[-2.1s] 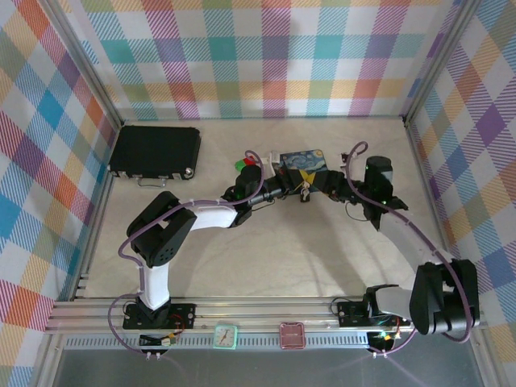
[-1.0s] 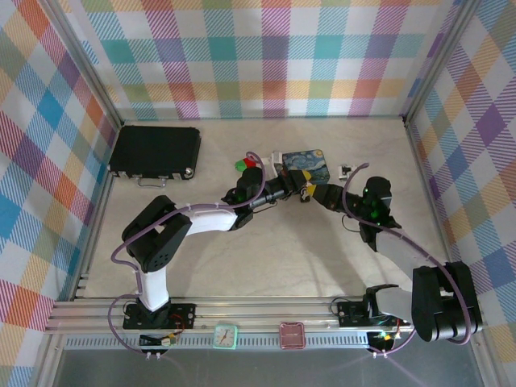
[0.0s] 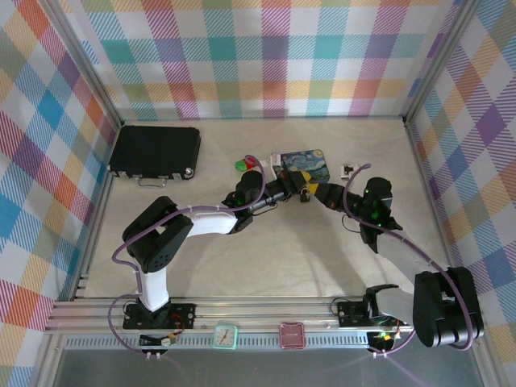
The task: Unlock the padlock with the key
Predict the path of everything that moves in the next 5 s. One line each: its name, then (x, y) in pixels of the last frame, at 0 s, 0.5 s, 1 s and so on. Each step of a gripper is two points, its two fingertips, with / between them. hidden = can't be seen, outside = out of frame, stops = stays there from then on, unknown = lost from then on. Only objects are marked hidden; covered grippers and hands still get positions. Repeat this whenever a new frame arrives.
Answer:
small silver keys on ring: (307, 191) (315, 200) (330, 203) (328, 207) (322, 206) (316, 202) (314, 199) (315, 198) (315, 198) (317, 201) (322, 205)
robot's left gripper: (310, 177)/(310, 177) (290, 190)/(298, 186) (290, 200)/(303, 197) (294, 202)/(308, 201) (299, 188)/(308, 182) (310, 190)/(316, 184) (314, 187)/(314, 187) (315, 186)/(315, 186) (315, 187)/(315, 187) (315, 186)/(315, 186) (293, 183)/(303, 175)
robot's right gripper: (310, 187)/(310, 188) (319, 195)/(319, 195) (333, 202)/(333, 202) (332, 205)/(332, 205) (326, 200)/(326, 200) (319, 197)/(319, 197) (317, 196)/(317, 197) (316, 192)/(317, 194) (315, 193)/(316, 195) (315, 196)/(316, 196) (318, 197)/(318, 198)

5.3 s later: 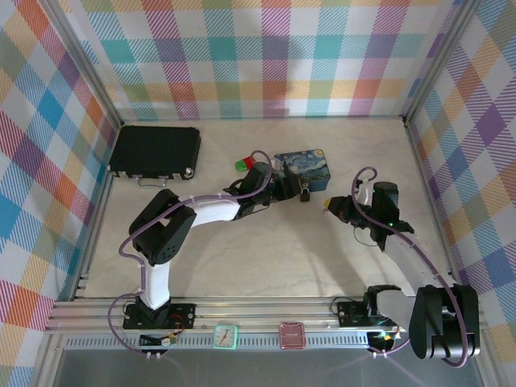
small silver keys on ring: (325, 208) (329, 208) (330, 209) (332, 211) (330, 213) (323, 215) (318, 212) (316, 205) (310, 206) stops
robot's left gripper: (285, 190)/(299, 186) (291, 201)/(306, 201) (298, 193)/(312, 193) (305, 187)/(311, 186) (302, 188)/(304, 187) (304, 187)/(305, 185) stops
robot's right gripper: (327, 203)/(327, 204) (332, 206)/(332, 207) (334, 204)/(334, 204) (335, 209)/(335, 209) (334, 211)/(334, 211) (323, 214)/(324, 214) (318, 208)/(319, 209) (318, 201)/(318, 201) (310, 203)/(310, 203) stops

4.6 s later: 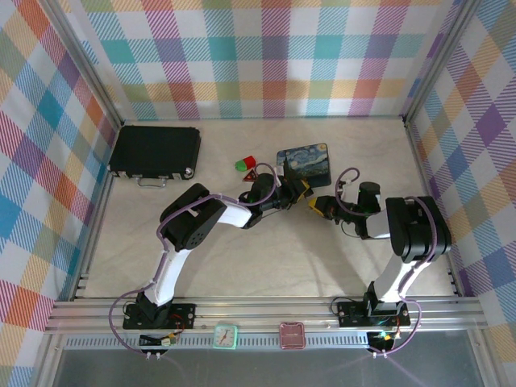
blue Starry Night tin box: (304, 167) (304, 168) (303, 168) (304, 168) (305, 169) (306, 168) (306, 168) (307, 169) (310, 169) (322, 177) (322, 174)
small black padlock: (307, 189) (306, 190) (305, 190) (306, 190) (307, 190) (308, 189) (308, 188) (310, 190) (312, 187) (319, 187) (318, 188)
small silver keys on ring: (309, 205) (311, 203) (312, 203) (313, 206) (314, 206) (313, 203) (311, 200) (313, 201) (317, 198) (325, 198) (323, 200)
robot's left gripper: (307, 188)/(308, 187) (307, 188)/(308, 187) (305, 190)/(306, 189) (306, 191)/(307, 189) (308, 191)/(309, 189) (309, 189)/(309, 188) (309, 188)/(310, 186) (311, 191)/(311, 189) (313, 187)/(314, 186) (319, 187)/(320, 186) (319, 188)/(319, 186)
robot's right gripper: (311, 203)/(311, 203) (313, 203)/(313, 203) (314, 201)/(314, 201) (315, 203)/(316, 203) (315, 204)/(315, 204) (314, 201)/(314, 201) (315, 197)/(315, 198) (316, 198)/(316, 198) (319, 194)/(319, 195) (332, 188)/(336, 196) (327, 199)/(329, 204)

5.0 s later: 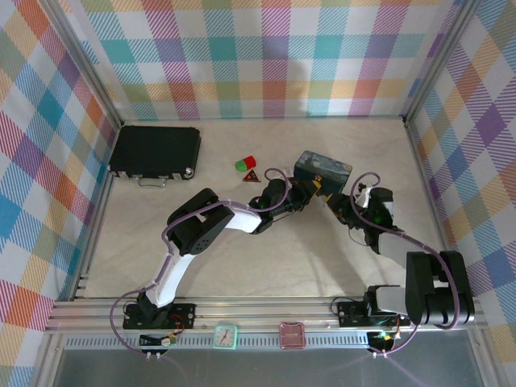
blue Starry Night tin box: (322, 174) (321, 174) (318, 173) (319, 175) (330, 183) (335, 186) (332, 187) (331, 187) (333, 184) (337, 176) (337, 175)
small black padlock: (318, 188) (318, 186) (313, 185) (315, 189) (324, 192) (321, 198) (318, 201) hidden hidden hidden hidden
small silver keys on ring: (323, 200) (321, 198) (317, 197) (319, 202) (329, 205) (325, 210) (320, 216) (318, 220) hidden (329, 211) (330, 213)
robot's left gripper: (319, 188)/(319, 186) (319, 186)/(319, 185) (313, 186)/(314, 185) (317, 189)/(318, 187) (327, 190)/(328, 190) (318, 198)/(319, 197) (312, 202)/(316, 200) (280, 199)/(287, 192) (267, 189)/(274, 183) (264, 193)/(271, 187) (263, 191)/(269, 185)
robot's right gripper: (326, 199)/(329, 204) (323, 196)/(324, 197) (320, 195)/(321, 195) (322, 199)/(321, 199) (338, 201)/(335, 206) (337, 193)/(341, 203) (335, 209)/(345, 216) (308, 214)/(322, 216) (306, 205)/(323, 204) (309, 203)/(325, 201) (312, 201)/(327, 199)

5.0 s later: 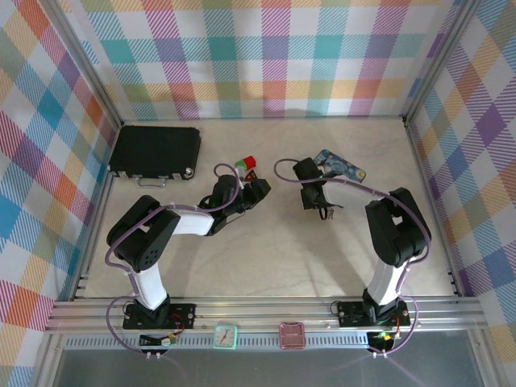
small silver keys on ring: (330, 213) (331, 212) (331, 212) hidden hidden (322, 207) (322, 207) (320, 204) hidden (298, 187) hidden
robot's left gripper: (263, 191)/(269, 185) (263, 187)/(268, 180) (267, 190)/(271, 184) (271, 188)/(274, 183) (272, 187)/(275, 182) (272, 186)/(276, 181) (273, 185)/(276, 180) (273, 184)/(276, 178) (273, 185)/(276, 179) (267, 180)/(271, 175) (236, 176)/(243, 171)
robot's right gripper: (312, 201)/(327, 199) (319, 203)/(328, 202) (320, 199)/(322, 199) (313, 201)/(323, 202) (310, 205)/(319, 206) (319, 202)/(321, 202) (317, 201)/(321, 201) (318, 196)/(318, 196) (312, 183)/(313, 183) (303, 182)/(303, 182) (290, 225)/(291, 225)

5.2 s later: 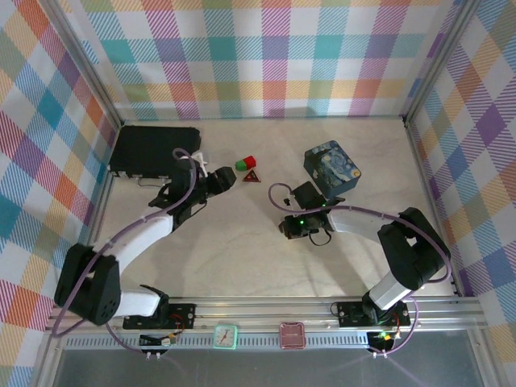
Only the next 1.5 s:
robot's left gripper: (219, 178)/(232, 172) (156, 186)/(185, 175) (143, 202)/(171, 194) (155, 196)/(182, 190)
robot's right gripper: (287, 232)/(288, 232) (307, 194)/(333, 193) (345, 199)/(371, 200) (345, 188)/(372, 189)

